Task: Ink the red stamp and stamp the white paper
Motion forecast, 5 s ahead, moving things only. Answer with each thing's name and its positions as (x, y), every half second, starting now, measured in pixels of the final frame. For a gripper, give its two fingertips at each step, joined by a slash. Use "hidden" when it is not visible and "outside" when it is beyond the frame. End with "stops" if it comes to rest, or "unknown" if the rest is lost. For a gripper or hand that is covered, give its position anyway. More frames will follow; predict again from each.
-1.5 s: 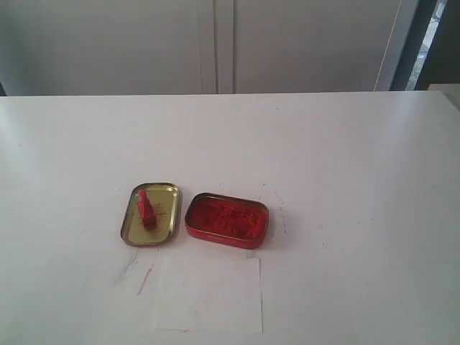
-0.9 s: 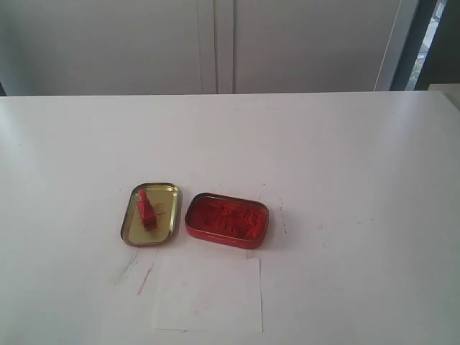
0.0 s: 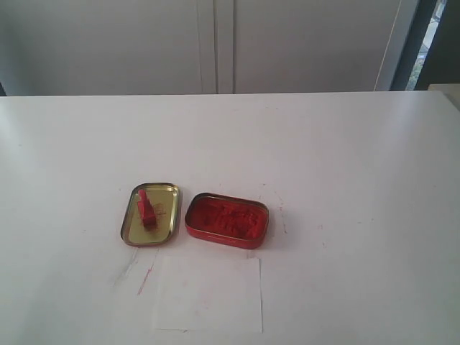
robot's left gripper: outside outside outside outside outside outside (55, 201)/(58, 201) (95, 187)/(98, 188) (93, 182)/(96, 181) (128, 179)/(130, 179) (131, 176)/(147, 172)

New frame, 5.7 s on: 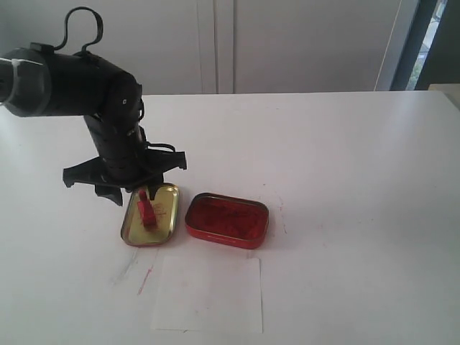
red stamp: (146, 209) (146, 209) (144, 210) (142, 210) (141, 209) (137, 203) (144, 197) (171, 190) (199, 188) (215, 198) (222, 207)
robot's left gripper: (122, 201)/(157, 192) (124, 211)/(159, 201) (128, 207)/(154, 200) (136, 205)/(148, 201) (136, 204)/(148, 201) (132, 196)/(145, 194) (139, 184)/(151, 185) (168, 186)/(179, 189) (199, 175)/(209, 180) (219, 188)/(227, 195) (232, 203)/(240, 210)

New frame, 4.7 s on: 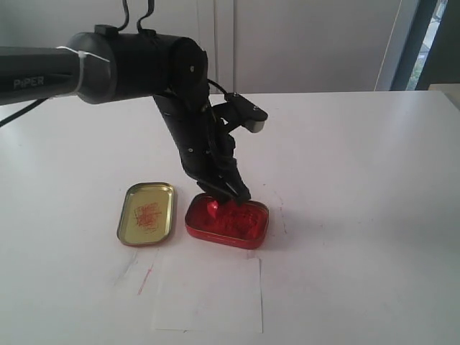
red stamp: (219, 203) (224, 210) (228, 217) (230, 218) (230, 218) (230, 219) (228, 220) (227, 221) (216, 228) (218, 220) (220, 216)
red ink pad tin: (227, 220) (227, 220) (227, 220) (227, 220) (227, 220) (227, 220) (227, 220) (227, 220) (216, 228) (218, 220) (220, 217)
robot's left gripper: (222, 193)/(230, 200) (233, 208)/(240, 215) (235, 213)/(243, 220) (236, 220)/(245, 226) (237, 220)/(245, 226) (235, 215)/(244, 221) (233, 220)/(242, 226) (233, 221)/(242, 226) (226, 218)/(235, 224) (230, 208)/(240, 214) (232, 205)/(241, 211)

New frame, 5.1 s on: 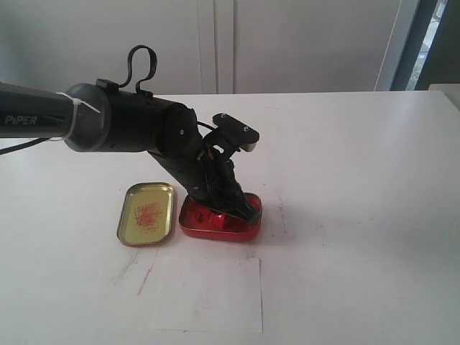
red stamp: (221, 216) (220, 213) (223, 204) (222, 204) (220, 201) (223, 194) (216, 192) (200, 210) (179, 235) (175, 262) (179, 260)
red ink pad tin: (220, 216) (219, 213) (222, 204) (221, 205) (219, 205) (220, 212) stops
robot's left gripper: (232, 205)/(241, 211) (231, 202)/(240, 208) (234, 193)/(243, 199) (233, 192)/(242, 198) (231, 191)/(240, 198) (233, 184)/(242, 190) (225, 178)/(235, 184) (211, 197)/(221, 204) (186, 217)/(196, 225) (176, 245)/(186, 252) (180, 246)/(190, 252)

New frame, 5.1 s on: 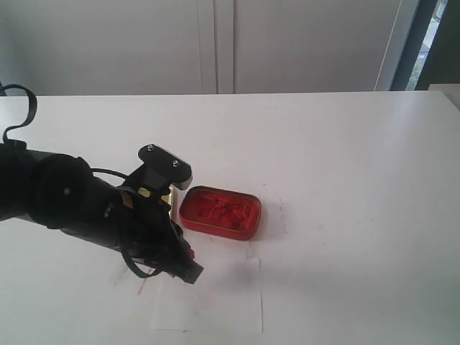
robot's left gripper: (180, 245)/(190, 252) (180, 243)/(190, 248) (179, 251)/(190, 257) (179, 255)/(190, 261) (181, 254)/(191, 259) (181, 255)/(191, 260) (181, 254)/(191, 260) (181, 255)/(191, 261) (181, 257)/(191, 263) (183, 258)/(193, 264) (183, 250)/(193, 256)

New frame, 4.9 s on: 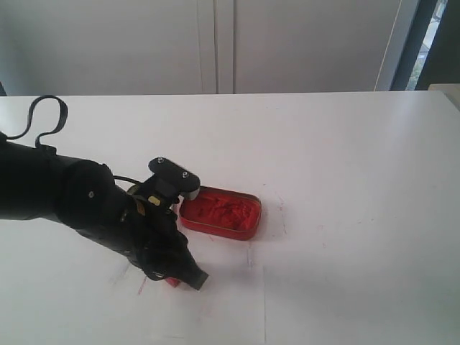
red stamp: (178, 272) (184, 242) (182, 236) (177, 232) (169, 230) (142, 238) (126, 234) (138, 257) (132, 267) (130, 270) (128, 272)
robot's left gripper: (182, 257)/(192, 263) (185, 229)/(195, 235) (184, 220)/(195, 226) (179, 209)/(190, 214) (174, 211)/(185, 216) (145, 226)/(155, 229) (124, 223)/(131, 222) (135, 249)/(140, 246) (129, 261)/(135, 256) (126, 267)/(133, 262) (123, 267)/(130, 262)

